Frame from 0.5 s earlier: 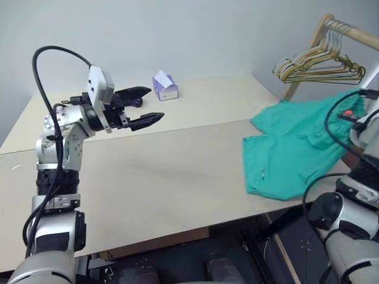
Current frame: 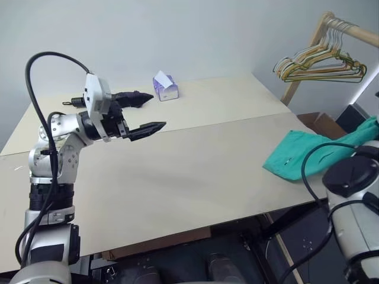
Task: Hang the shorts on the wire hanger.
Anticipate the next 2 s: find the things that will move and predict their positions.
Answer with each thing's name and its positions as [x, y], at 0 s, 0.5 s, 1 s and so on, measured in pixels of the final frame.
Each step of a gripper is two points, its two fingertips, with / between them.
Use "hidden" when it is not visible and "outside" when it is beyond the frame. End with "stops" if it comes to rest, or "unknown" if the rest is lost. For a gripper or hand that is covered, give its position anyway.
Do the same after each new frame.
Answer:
green shorts: [319, 151] [320, 154] [321, 154] [321, 155] [336, 166]
left gripper: [154, 96]/[166, 123] [154, 83]/[166, 114] [153, 80]/[164, 110] [147, 83]/[161, 108] [128, 116]/[147, 134]

